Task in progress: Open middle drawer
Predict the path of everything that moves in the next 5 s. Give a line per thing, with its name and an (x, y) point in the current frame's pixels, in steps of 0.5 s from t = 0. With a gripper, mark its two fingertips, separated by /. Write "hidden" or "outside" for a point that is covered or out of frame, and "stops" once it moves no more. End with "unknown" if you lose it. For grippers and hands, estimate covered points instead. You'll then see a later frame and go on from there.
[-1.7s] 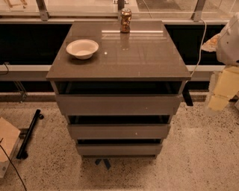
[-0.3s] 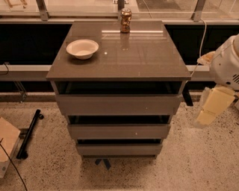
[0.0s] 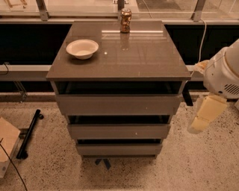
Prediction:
robot gripper: (192, 131)/(193, 68) (189, 137)/(190, 77) (185, 142)/(187, 85) (183, 144)/(184, 92) (182, 145)/(182, 97) (181, 146)/(182, 99) (177, 148)/(179, 102) (172, 150)/(174, 107) (167, 154)/(170, 113) (164, 154)/(167, 115) (160, 154)/(164, 117)

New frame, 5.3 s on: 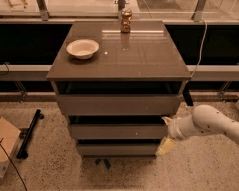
gray drawer: (119, 128) (119, 128) (119, 128) (119, 128) (119, 128) (119, 128) (118, 129) (118, 133) (118, 134) stops
robot gripper: (158, 154)/(162, 118) (156, 153)/(161, 118) (155, 151)/(160, 118) (152, 149)/(157, 119) (149, 148)/(155, 120) (147, 146)/(153, 121) (146, 140)/(151, 123) (147, 142)/(150, 130) (148, 146)/(150, 132) (148, 152)/(152, 132) (149, 158)/(153, 131)

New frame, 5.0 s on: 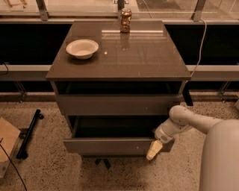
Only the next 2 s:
gray drawer: (119, 135) (119, 137) (119, 138) (119, 140) (119, 143)
robot gripper: (149, 158)/(153, 131) (150, 162)/(154, 135) (151, 167)/(155, 140) (150, 167)/(154, 142) (150, 168)/(155, 149)

